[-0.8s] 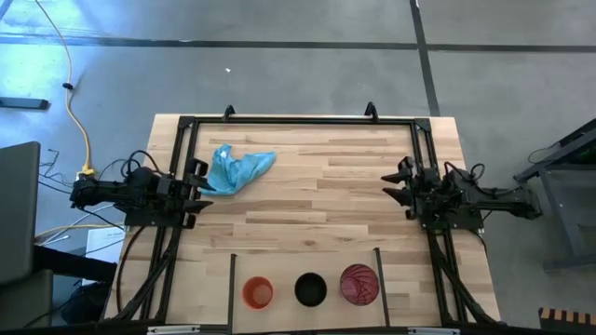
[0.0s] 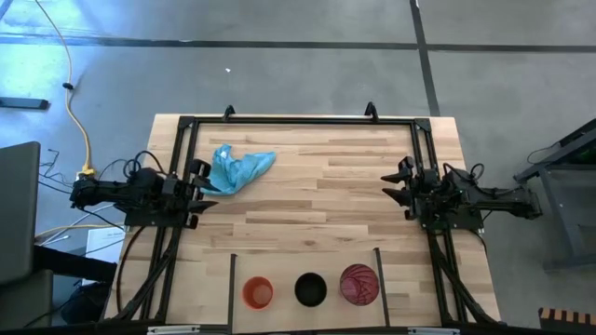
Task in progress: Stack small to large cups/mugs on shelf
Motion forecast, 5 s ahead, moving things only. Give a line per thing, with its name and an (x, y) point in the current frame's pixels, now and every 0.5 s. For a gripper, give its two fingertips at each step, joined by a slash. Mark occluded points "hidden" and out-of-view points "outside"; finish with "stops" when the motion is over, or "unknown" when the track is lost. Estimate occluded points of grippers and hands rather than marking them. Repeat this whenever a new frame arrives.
robot's left gripper: (220, 192)/(218, 202) (229, 196)/(226, 206) (232, 194)/(231, 203) stops

